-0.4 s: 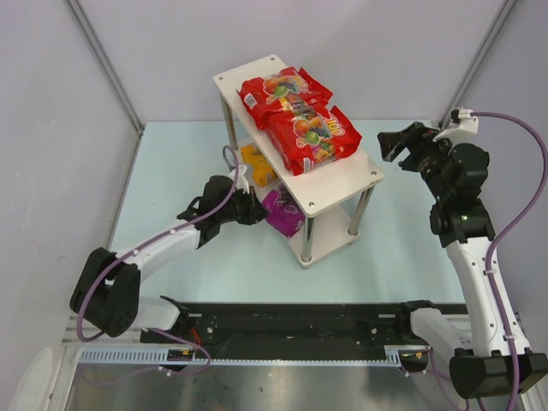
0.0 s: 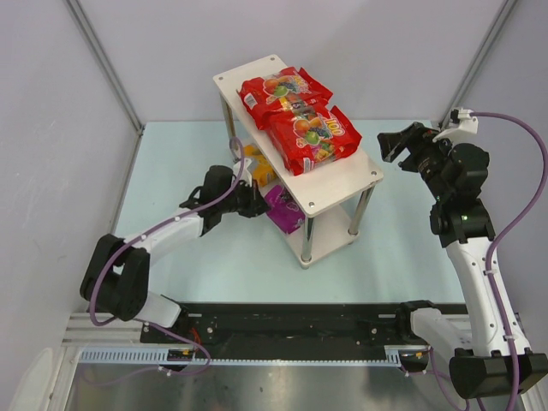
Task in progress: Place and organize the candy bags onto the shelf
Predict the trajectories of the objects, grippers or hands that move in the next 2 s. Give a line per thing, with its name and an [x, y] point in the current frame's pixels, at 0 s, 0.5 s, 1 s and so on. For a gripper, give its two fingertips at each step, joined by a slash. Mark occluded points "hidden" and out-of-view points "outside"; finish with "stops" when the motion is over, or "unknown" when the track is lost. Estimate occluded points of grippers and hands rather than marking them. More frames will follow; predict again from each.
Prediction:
robot's left gripper: [270, 207]/[270, 207] [267, 202]/[267, 202] [258, 193]/[276, 195] [228, 184]/[252, 185] [179, 203]/[207, 194]
robot's right gripper: [381, 134]/[406, 140] [382, 134]/[407, 140] [382, 135]/[407, 141] [390, 134]/[418, 144] [410, 135]/[438, 152]

